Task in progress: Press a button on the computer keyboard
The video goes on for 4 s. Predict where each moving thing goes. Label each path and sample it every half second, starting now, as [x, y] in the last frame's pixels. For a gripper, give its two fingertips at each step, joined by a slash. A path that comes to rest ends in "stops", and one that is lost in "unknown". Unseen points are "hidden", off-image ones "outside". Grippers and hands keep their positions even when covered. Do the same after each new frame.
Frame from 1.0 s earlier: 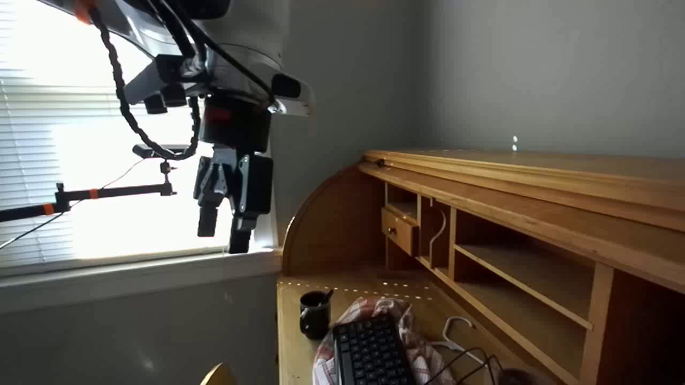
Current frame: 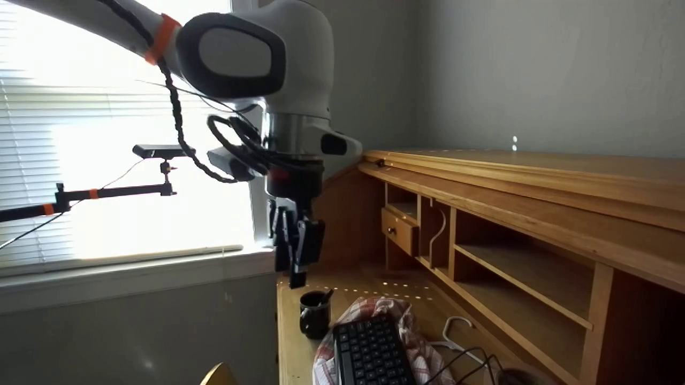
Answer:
robot gripper: [298, 287]/[281, 271] [354, 320]/[350, 307] [382, 330]/[380, 325] [388, 342]/[386, 338] [398, 353]/[396, 349] [402, 363]/[400, 359] [403, 368]/[401, 364] [398, 334]/[396, 329] [345, 311]/[340, 301]

